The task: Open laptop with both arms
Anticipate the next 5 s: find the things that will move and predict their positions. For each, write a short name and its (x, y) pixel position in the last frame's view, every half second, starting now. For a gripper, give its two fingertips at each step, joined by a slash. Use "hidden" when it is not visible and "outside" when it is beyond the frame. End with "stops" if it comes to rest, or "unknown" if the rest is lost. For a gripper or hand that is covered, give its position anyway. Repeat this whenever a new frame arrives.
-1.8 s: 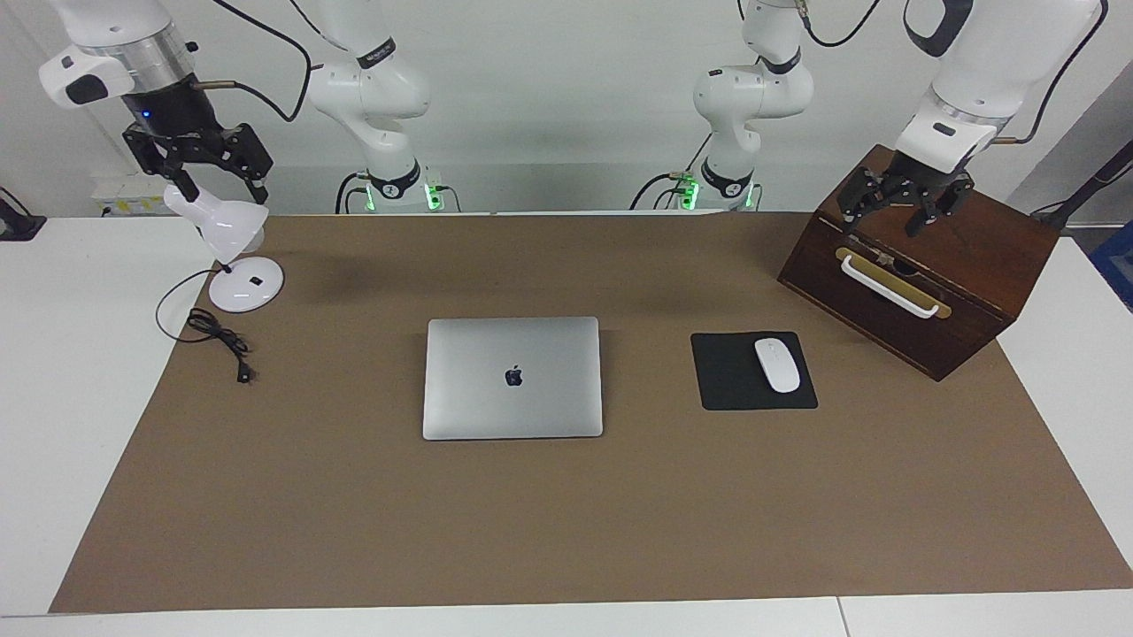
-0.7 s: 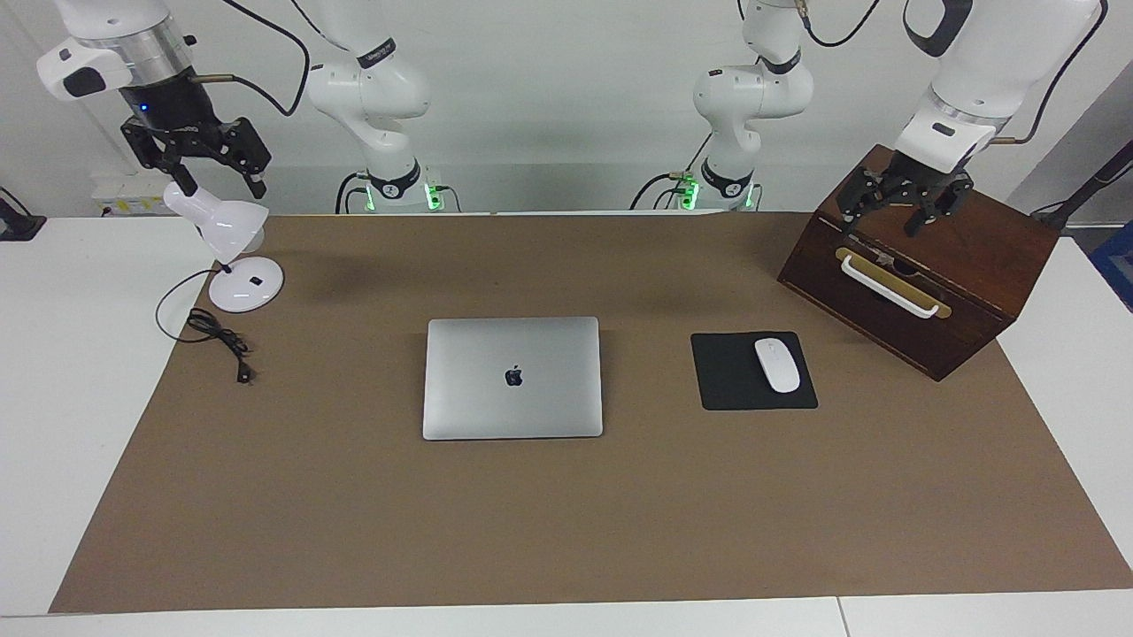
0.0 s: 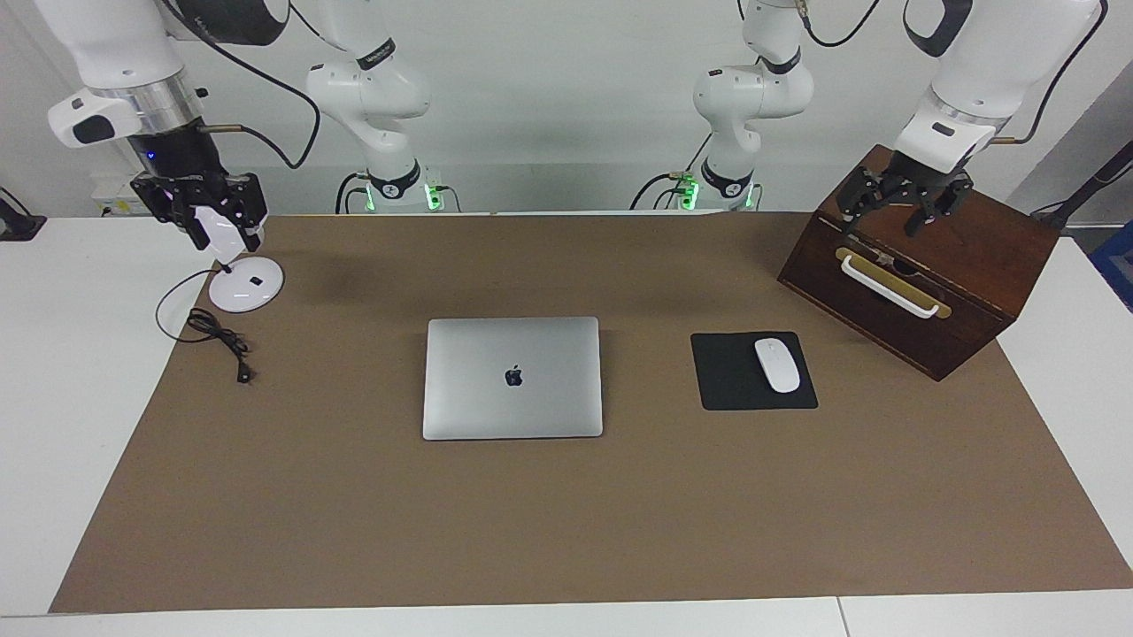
robot's left gripper: (848, 230)/(907, 230) (851, 232)/(901, 233) (873, 237)/(874, 237) (876, 242)/(877, 242) (836, 263)/(837, 263) (782, 277)/(783, 278) (737, 277)/(737, 277) (703, 279)/(703, 279) (670, 298)/(670, 298) (645, 318)/(645, 318) (632, 323)/(632, 323)
robot's right gripper: (205, 246)/(252, 248) (232, 275)/(239, 275) (258, 291)/(263, 292) (300, 306)/(346, 311) (364, 305)/(398, 313) (401, 295)/(420, 301) (428, 271)/(437, 276) (421, 256)/(425, 264) (446, 261)/(457, 272) (455, 276)/(467, 290) (457, 286)/(469, 303)

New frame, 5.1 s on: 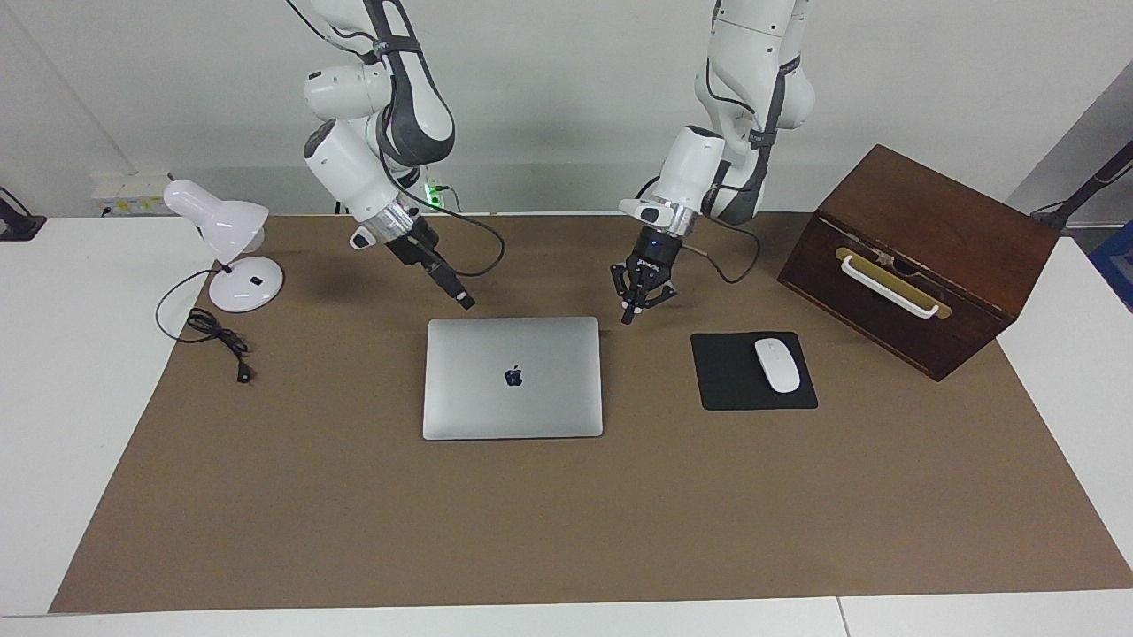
robot's left gripper: (626, 325)/(626, 325) (607, 334)/(607, 334) (599, 347)/(599, 347) stops
robot's right gripper: (457, 289)/(470, 306) (463, 304)/(477, 321) (467, 310)/(481, 327) (467, 310)/(481, 328) (467, 313)/(482, 331) (467, 320)/(481, 338) (468, 322)/(482, 340) (467, 324)/(481, 343) (472, 331)/(486, 348) (474, 343)/(490, 357) (462, 356)/(482, 368)

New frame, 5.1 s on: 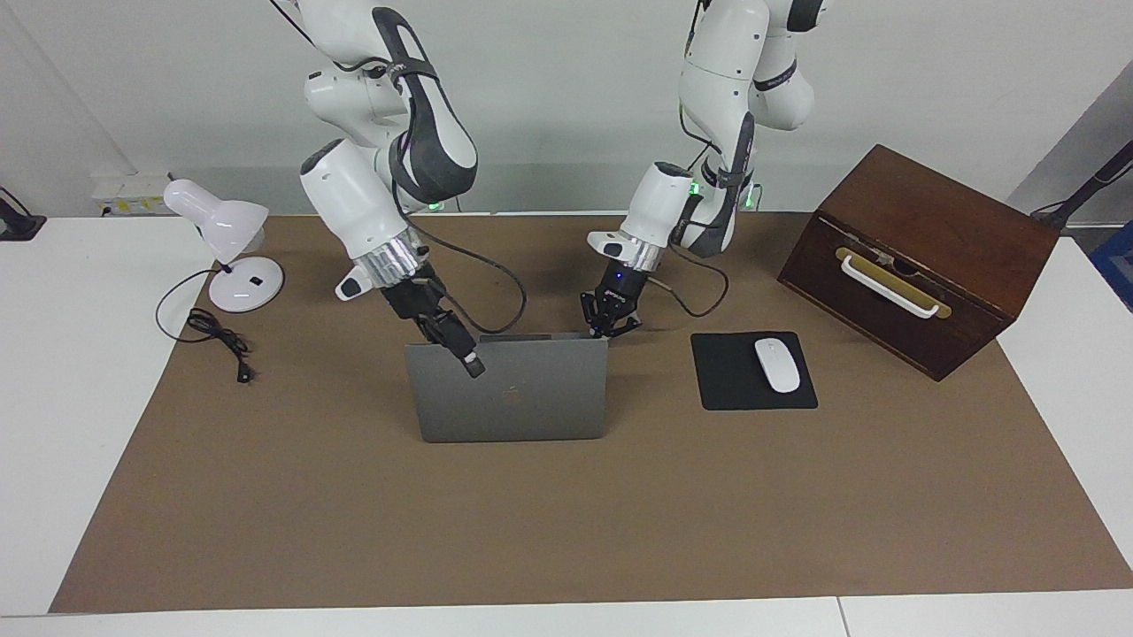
robot's left gripper: (593, 351)/(593, 351) (593, 351)/(593, 351) (593, 351)/(593, 351) (593, 351)/(593, 351) (593, 351)/(593, 352) (596, 353)/(596, 353) (597, 350)/(598, 350) (608, 345)/(608, 345) (635, 329)/(635, 329) (673, 301)/(673, 302) (713, 280)/(713, 280)
robot's right gripper: (456, 362)/(477, 374) (446, 379)/(471, 389) (439, 392)/(466, 403) (434, 375)/(463, 387) (384, 318)/(425, 327) (286, 305)/(348, 307) (221, 279)/(289, 280) (205, 247)/(276, 249) (207, 233)/(277, 234) (212, 225)/(282, 226) (211, 224)/(282, 225)

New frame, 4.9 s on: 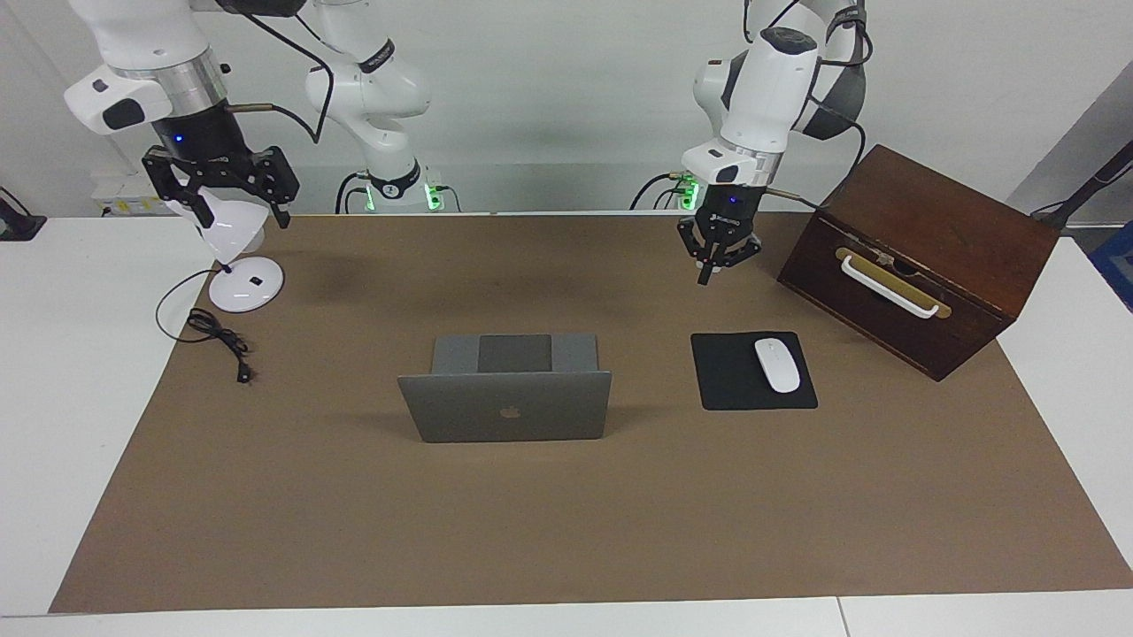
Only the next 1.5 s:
robot's left gripper: (706, 282)/(707, 282) (751, 269)/(757, 270) (766, 257)/(812, 261) (815, 242)/(870, 241)
robot's right gripper: (211, 223)/(282, 224) (213, 224)/(284, 224) (226, 234)/(294, 234) (238, 246)/(303, 246)

